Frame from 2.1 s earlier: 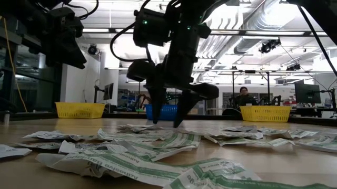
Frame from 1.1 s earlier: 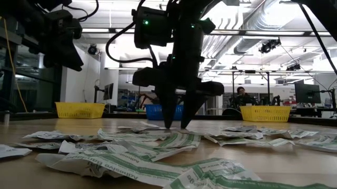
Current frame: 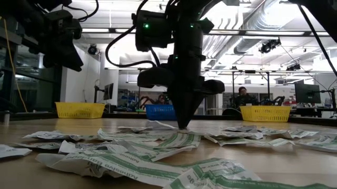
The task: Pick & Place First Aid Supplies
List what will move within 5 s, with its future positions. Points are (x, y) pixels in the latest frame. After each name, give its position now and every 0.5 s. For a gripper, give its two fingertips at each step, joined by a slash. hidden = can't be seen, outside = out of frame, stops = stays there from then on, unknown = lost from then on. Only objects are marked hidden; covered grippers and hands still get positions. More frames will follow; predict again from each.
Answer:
green and white bandage packet: (167, 127) (164, 112) (165, 97) (166, 95) (165, 97) hidden hidden hidden hidden hidden hidden
robot's left gripper: (81, 62)/(82, 57) (81, 62)/(82, 57) (81, 62)/(84, 57) (91, 57)/(95, 52) (95, 53)/(99, 48) (95, 52)/(99, 48) (90, 57)/(94, 52) (87, 55)/(89, 48) (93, 65)/(93, 57) (106, 84)/(107, 84) (123, 96)/(123, 96)
robot's right gripper: (193, 145)/(193, 145) (181, 106)/(181, 106) (180, 93)/(180, 93) (176, 91)/(176, 91) (174, 96)/(175, 96) (173, 93)/(179, 95) (181, 77)/(187, 82) (166, 83)/(176, 90) (167, 100)/(179, 108) (182, 97)/(192, 103) (197, 100)/(205, 103)

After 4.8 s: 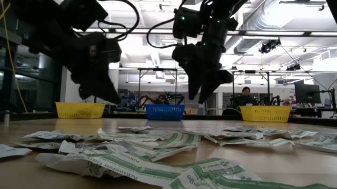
small white printed sachet: (135, 129) (135, 129) (135, 129) (137, 128) (140, 128) (140, 128) (140, 128) (139, 128) (146, 124) (178, 106) (211, 88)
robot's left gripper: (121, 91)/(121, 91) (122, 98)/(122, 98) (123, 109)/(123, 109) (117, 127)/(117, 127) (116, 131)/(116, 131) (116, 131)/(116, 131) (116, 131)/(116, 131) (116, 131)/(116, 131) (116, 131)/(116, 131) (106, 91)/(106, 90) (106, 47)/(106, 45)
robot's right gripper: (193, 99)/(202, 102) (198, 100)/(206, 103) (198, 101)/(206, 103) (194, 96)/(202, 101) (164, 88)/(175, 98) (163, 98)/(174, 111) (156, 112)/(169, 126) (143, 119)/(155, 131) (151, 127)/(151, 127) (156, 122)/(156, 122) (205, 86)/(205, 86)

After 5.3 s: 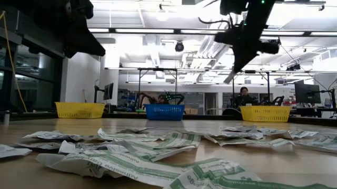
small white printed sachet: (230, 77) (246, 90) (262, 103) hidden hidden hidden hidden hidden hidden hidden hidden
robot's left gripper: (105, 44)/(105, 41) (105, 44)/(105, 42) (104, 45)/(105, 42) (104, 45)/(105, 42) (104, 44)/(105, 42) (103, 44)/(103, 41) (100, 44)/(100, 41) (96, 49)/(96, 47) (93, 52)/(93, 49) stops
robot's right gripper: (236, 73)/(236, 73) (261, 85)/(261, 85) (264, 100)/(265, 100) (257, 101)/(264, 101) (239, 91)/(248, 94) (230, 83)/(240, 89) (237, 89)/(247, 96) (242, 111)/(254, 114) (247, 119)/(258, 120) (259, 119)/(249, 119) (253, 119)/(240, 117)

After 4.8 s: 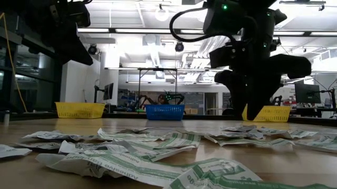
small white wipe packet: (240, 129) (239, 129) (238, 128) (225, 114) (177, 70) hidden hidden hidden hidden hidden hidden
robot's left gripper: (92, 53)/(92, 50) (92, 53)/(92, 51) (92, 53)/(92, 51) (92, 53)/(92, 51) (93, 51)/(93, 48) (108, 19)/(108, 16) outside outside outside outside outside
robot's right gripper: (251, 119)/(240, 117) (255, 128)/(242, 126) (255, 130)/(248, 129) (240, 115)/(239, 115) (188, 73)/(188, 73) (138, 21)/(138, 21) outside outside outside outside outside

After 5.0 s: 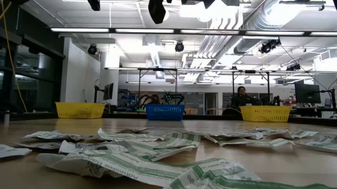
small white wipe packet: hidden (119, 3) (103, 38) (92, 54) (82, 70) (72, 86) hidden hidden hidden hidden hidden
robot's left gripper: outside outside (104, 25)/(104, 25) (89, 69)/(89, 69) (84, 87)/(84, 87) (81, 88)/(86, 87) (94, 78)/(101, 75) (106, 50)/(109, 43) (99, 43)/(99, 33) (106, 55)/(106, 45) (114, 91)/(114, 81)
robot's right gripper: outside outside (162, 9)/(165, 18) (183, 29)/(187, 35) (190, 37)/(193, 41) (196, 43)/(200, 47) (196, 38)/(198, 45) (190, 42)/(196, 52) (179, 55)/(189, 69) (184, 68)/(196, 85) (169, 96)/(185, 114)

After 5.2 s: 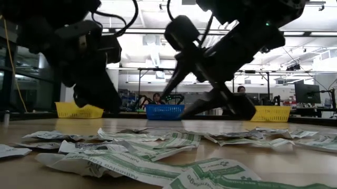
small white printed sachet: (133, 131) (135, 130) (136, 130) (136, 131) (136, 131) (136, 130) (135, 129) (136, 130) (140, 106) (146, 66) (152, 25)
robot's left gripper: (121, 99)/(122, 89) (133, 118)/(136, 112) (126, 131)/(129, 128) (126, 132)/(129, 129) (127, 131)/(131, 128) (127, 131)/(130, 128) (127, 131)/(131, 128) (127, 131)/(130, 128) (119, 99)/(119, 96) (131, 50)/(132, 42) (141, 11)/outside
robot's right gripper: (161, 99)/(177, 117) (162, 101)/(179, 119) (160, 99)/(177, 117) (145, 112)/(160, 132) (138, 113)/(156, 131) (145, 116)/(164, 131) (135, 124)/(153, 139) (146, 135)/(147, 136) (153, 120)/(153, 120) (157, 65)/(157, 65) (159, 28)/(159, 28)

